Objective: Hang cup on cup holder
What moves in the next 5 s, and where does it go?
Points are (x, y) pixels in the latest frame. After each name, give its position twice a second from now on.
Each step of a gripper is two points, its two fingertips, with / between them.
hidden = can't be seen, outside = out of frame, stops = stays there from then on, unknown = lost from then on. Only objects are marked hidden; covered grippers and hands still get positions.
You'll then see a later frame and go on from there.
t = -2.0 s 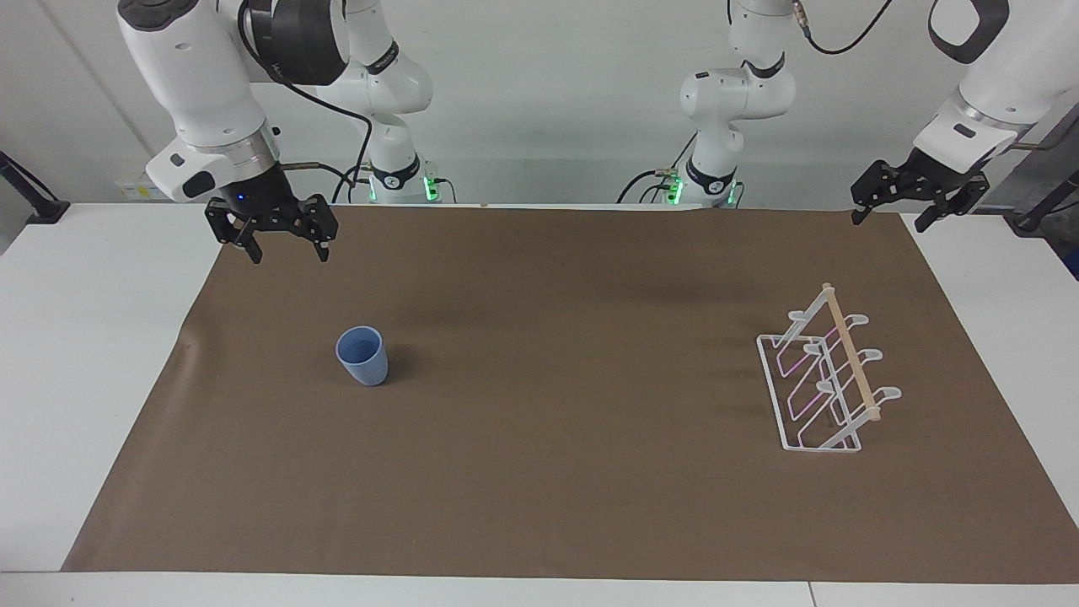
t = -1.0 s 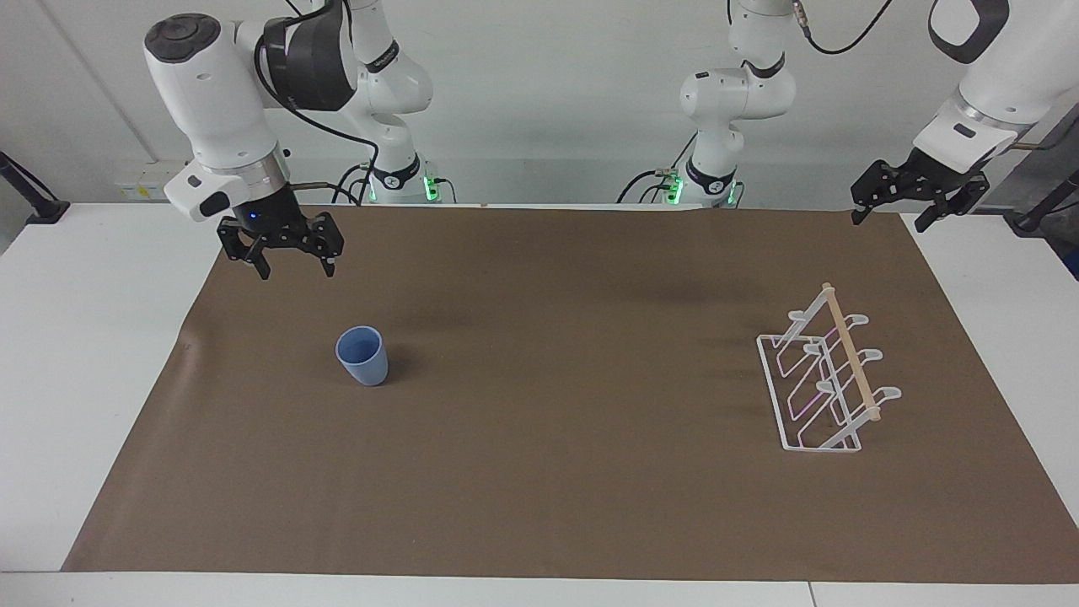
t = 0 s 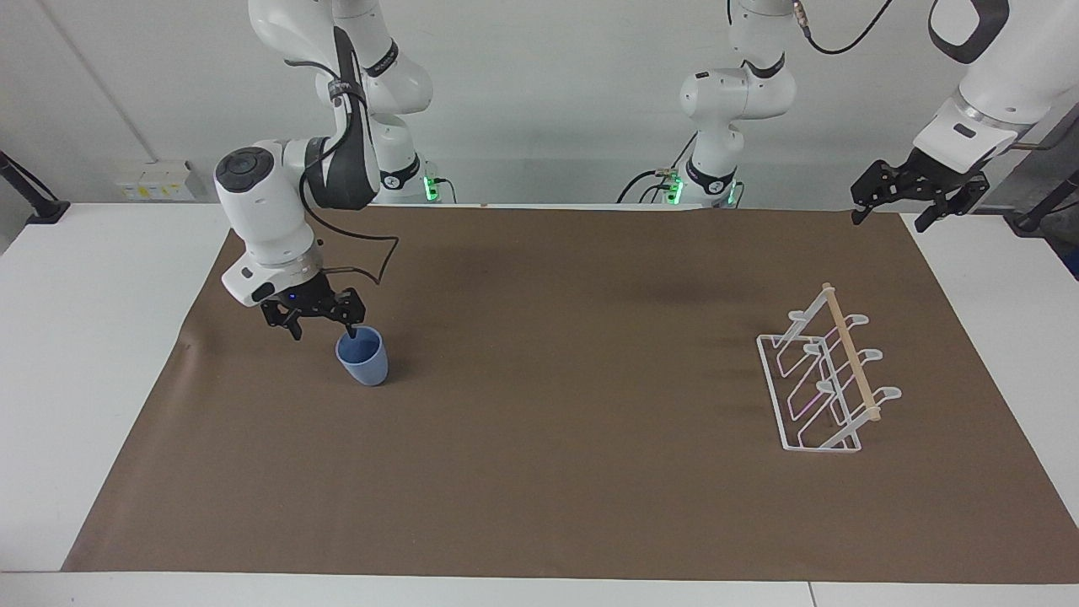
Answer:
blue plastic cup: (362, 356) (362, 356) (362, 355) (359, 351) (347, 346) (330, 335) (327, 313) (353, 268) (444, 231) (526, 212) (605, 201)
robot's left gripper: (858, 224)/(918, 230) (858, 224)/(918, 230) (858, 224)/(918, 230) (858, 224)/(918, 230) (858, 224)/(918, 230) (858, 224)/(918, 230) (861, 223)/(921, 230) (864, 223)/(923, 229) (869, 224)/(929, 230) (850, 218)/(908, 245) (818, 208)/(863, 251)
robot's right gripper: (301, 337)/(352, 335) (307, 345)/(356, 343) (317, 346)/(355, 345) (336, 347)/(339, 347) (326, 345)/(329, 345) (303, 330)/(306, 330) (298, 305)/(302, 304) (321, 261)/(325, 260) (433, 226)/(437, 225) (501, 215)/(504, 214) (581, 201)/(583, 200)

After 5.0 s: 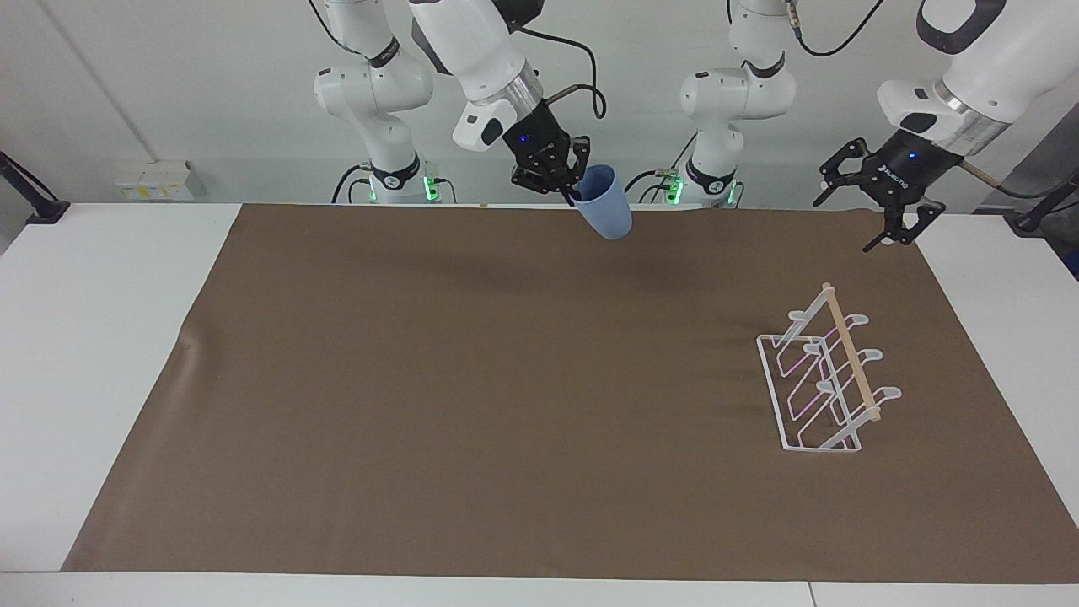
blue plastic cup: (602, 202) (648, 187) (688, 186) (701, 188) (699, 187) (698, 187) (700, 187) (728, 196) (785, 217) (820, 228) (836, 250)
robot's left gripper: (819, 209)/(865, 250) (792, 204)/(819, 250) (736, 190)/(747, 236) (720, 189)/(730, 234) (696, 183)/(704, 228) (694, 189)/(701, 226) (696, 190)/(703, 227) (715, 198)/(725, 235) (785, 218)/(803, 253) (821, 224)/(848, 254) (837, 245)/(869, 274)
robot's right gripper: (577, 203)/(579, 202) (620, 186)/(622, 185) (661, 180)/(663, 180) (675, 184)/(677, 184) (675, 184)/(677, 184) (674, 184)/(677, 184) (669, 187)/(679, 186) (654, 188)/(684, 185) (647, 198)/(673, 192) (589, 230)/(601, 224) (486, 234)/(499, 228)

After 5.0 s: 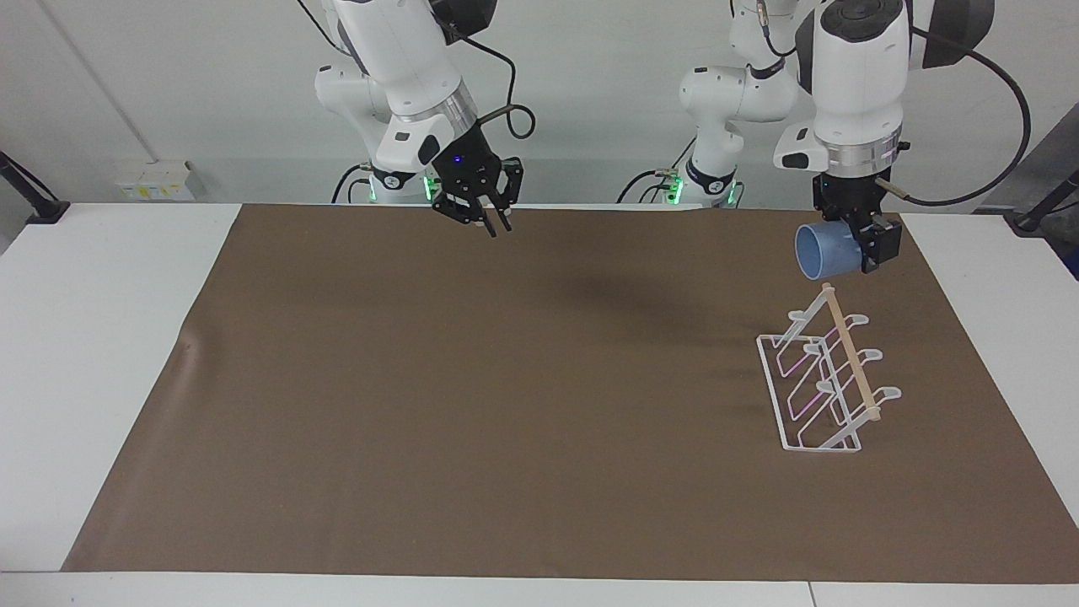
blue plastic cup: (836, 248) (835, 276) (843, 300) (849, 321) (851, 333) (850, 344) (848, 357) (847, 368) (810, 399) (799, 401) (799, 401)
robot's left gripper: (837, 243)/(869, 272) (829, 266)/(859, 295) (847, 290)/(872, 321) (853, 311)/(877, 342) (856, 323)/(878, 355) (856, 331)/(878, 363) (856, 349)/(877, 380) (858, 356)/(877, 388) (854, 352)/(878, 390) (857, 316)/(896, 348) (808, 258)/(863, 280)
robot's right gripper: (493, 234)/(506, 228) (407, 228)/(424, 225) (345, 225)/(369, 223) (330, 218)/(355, 219) (299, 227)/(326, 226) (300, 227)/(329, 224) (306, 226)/(335, 222) (297, 226)/(326, 222) (290, 225)/(335, 219) stops

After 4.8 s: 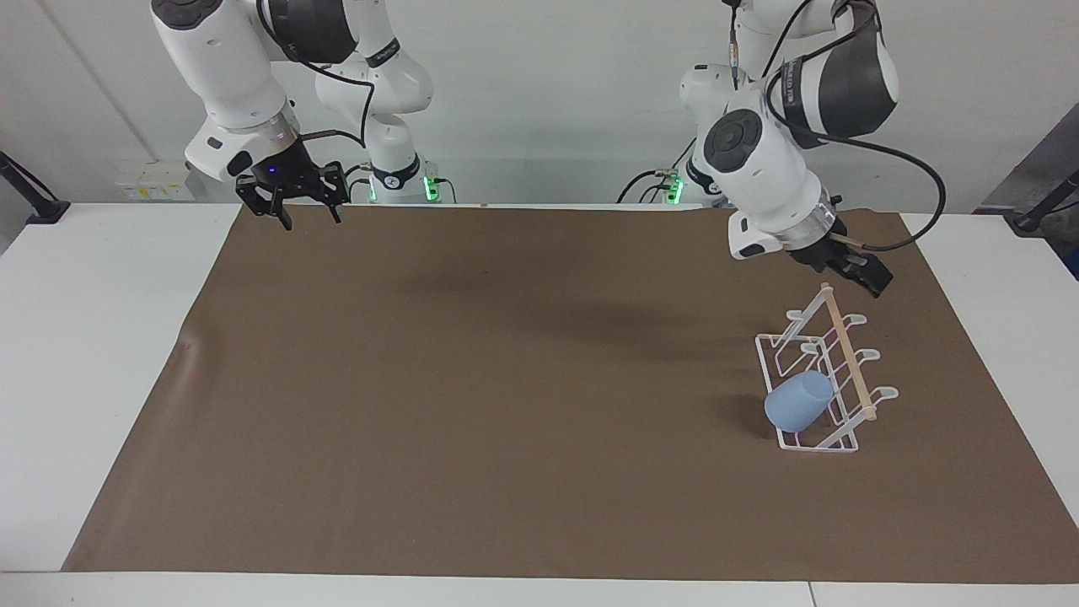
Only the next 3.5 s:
robot's left gripper: (829, 276)/(880, 299) (808, 236)/(869, 254) (796, 229)/(860, 237) (817, 217)/(881, 220) (823, 218)/(885, 219) stops
robot's right gripper: (291, 226)/(337, 219) (284, 226)/(340, 218) (275, 232)/(333, 224) (269, 235)/(329, 232) stops

